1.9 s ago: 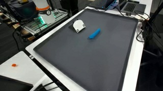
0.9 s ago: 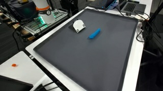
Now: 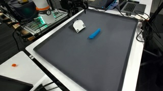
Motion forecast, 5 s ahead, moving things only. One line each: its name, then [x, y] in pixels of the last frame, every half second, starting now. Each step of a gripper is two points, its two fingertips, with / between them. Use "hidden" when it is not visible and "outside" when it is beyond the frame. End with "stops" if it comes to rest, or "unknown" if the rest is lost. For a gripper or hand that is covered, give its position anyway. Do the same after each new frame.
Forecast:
white dough scraper: [79, 26] [79, 26] [79, 26] [79, 26] [79, 26] [80, 26] [80, 25] [83, 22] [88, 17] [92, 12] [95, 12]
gripper: [75, 14]/[85, 13] [74, 18]/[83, 18] [74, 21]/[82, 22] [75, 22]/[83, 23] [77, 23]/[84, 24] [79, 24]/[82, 25] [81, 24]/[82, 24] [84, 22]/[85, 22] [88, 16]/[88, 16] [91, 11]/[91, 11] [93, 12]/[93, 12]

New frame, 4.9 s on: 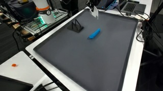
white dough scraper: [94, 12] [96, 13] [97, 13] [97, 14] [99, 19] [101, 23] [102, 26] [102, 28] [100, 28] [99, 28] [97, 26]
gripper: [92, 11]/[93, 11] [94, 12]/[95, 12] [95, 12]/[95, 12] [95, 14]/[95, 14] [96, 19]/[96, 19] [99, 24]/[99, 23] [100, 27]/[100, 27] [99, 28]/[100, 28] [98, 29]/[98, 28] [96, 28]/[97, 28] [95, 26]/[96, 26]

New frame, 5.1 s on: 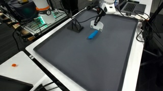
white dough scraper: [97, 26] [97, 23] [98, 21] [97, 24] [97, 27] [97, 29] [96, 29] [96, 30] [96, 29] [96, 27] [98, 24]
gripper: [95, 25]/[95, 25] [95, 23]/[95, 23] [96, 22]/[96, 21] [94, 24]/[94, 24] [94, 27]/[94, 27] [94, 29]/[94, 28] [94, 29]/[94, 29] [94, 30]/[94, 30] [94, 28]/[94, 28] [94, 27]/[94, 27] [96, 24]/[96, 24]

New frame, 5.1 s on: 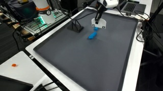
white dough scraper: [99, 24] [98, 26] [96, 29] [96, 30] [95, 31] [95, 32] [94, 31] [94, 29] [95, 28] [96, 28] [95, 30]
gripper: [96, 24]/[97, 23] [95, 26]/[95, 26] [94, 29]/[94, 28] [94, 31]/[94, 30] [93, 31]/[93, 31] [93, 32]/[93, 31] [92, 31]/[93, 31] [92, 30]/[92, 29] [93, 28]/[93, 28] [93, 28]/[94, 28] [92, 30]/[92, 29]

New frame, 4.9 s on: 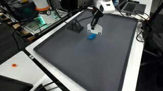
white dough scraper: [95, 29] [94, 31] [93, 32] [93, 31] [92, 30] [92, 29] [91, 26] [89, 21] [86, 19] [83, 21] [81, 23]
gripper: [92, 29]/[92, 29] [92, 32]/[92, 31] [91, 33]/[91, 32] [91, 33]/[91, 32] [90, 30]/[90, 30] [90, 28]/[90, 28] [90, 26]/[90, 25] [87, 19]/[88, 19] [84, 17]/[85, 17] [83, 19]/[83, 19] [81, 21]/[81, 21]

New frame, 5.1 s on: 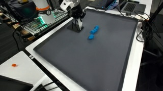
gripper: [81, 21]/[81, 21] [80, 23]/[80, 23] [80, 24]/[80, 24] [80, 24]/[80, 24] [80, 24]/[81, 24] [81, 24]/[81, 24] [81, 24]/[81, 24] [80, 24]/[81, 25] [78, 24]/[83, 25] [77, 22]/[86, 22] [77, 19]/[87, 18]

